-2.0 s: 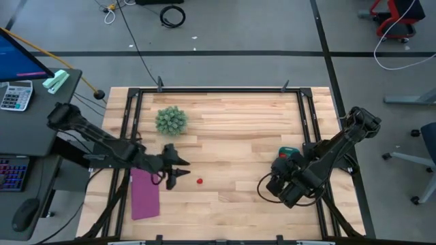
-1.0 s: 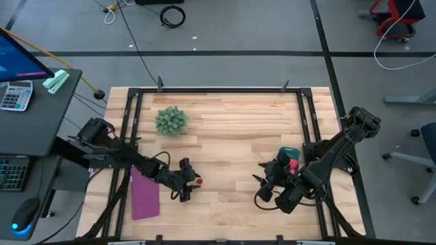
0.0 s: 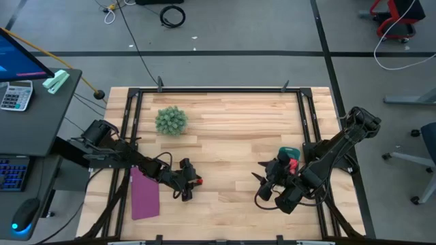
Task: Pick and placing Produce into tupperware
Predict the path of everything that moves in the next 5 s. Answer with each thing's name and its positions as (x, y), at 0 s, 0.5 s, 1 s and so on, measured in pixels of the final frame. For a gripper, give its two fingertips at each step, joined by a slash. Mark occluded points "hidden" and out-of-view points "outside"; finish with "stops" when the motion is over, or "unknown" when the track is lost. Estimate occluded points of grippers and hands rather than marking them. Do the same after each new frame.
small red strawberry: (200, 181) (208, 182) (243, 175) (273, 170) (283, 169) (282, 168) stops
robot's left gripper: (201, 179)/(202, 184) (209, 180)/(210, 185) (244, 168)/(245, 173) (277, 165)/(278, 170) (284, 169)/(285, 174) (283, 168)/(283, 175) (277, 154)/(278, 163) (267, 121)/(268, 130) (239, 117)/(240, 127) (193, 122)/(195, 133) (152, 113)/(155, 122)
robot's right gripper: (253, 173)/(258, 163) (251, 171)/(257, 161) (253, 178)/(258, 165) (269, 189)/(272, 175) (274, 178)/(278, 165) (272, 182)/(276, 170) (273, 184)/(277, 171) (280, 171)/(283, 159) (275, 188)/(269, 177) (290, 184)/(280, 174) (290, 180)/(280, 170)

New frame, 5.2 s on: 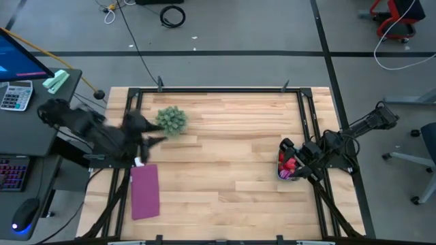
robot's left gripper: (164, 127)/(166, 136) (183, 144)/(185, 151) (165, 127)/(167, 134) (159, 125)/(161, 131) (159, 125)/(161, 132) (163, 132)/(163, 138) (165, 132)/(166, 140) (164, 131)/(165, 138) (170, 136)/(171, 143) stops
robot's right gripper: (290, 177)/(280, 166) (285, 173)/(277, 162) (282, 173)/(274, 162) (282, 173)/(274, 162) (288, 177)/(278, 167) (292, 174)/(282, 164) (291, 175)/(281, 165) (287, 176)/(277, 167) (283, 176)/(274, 166) stops

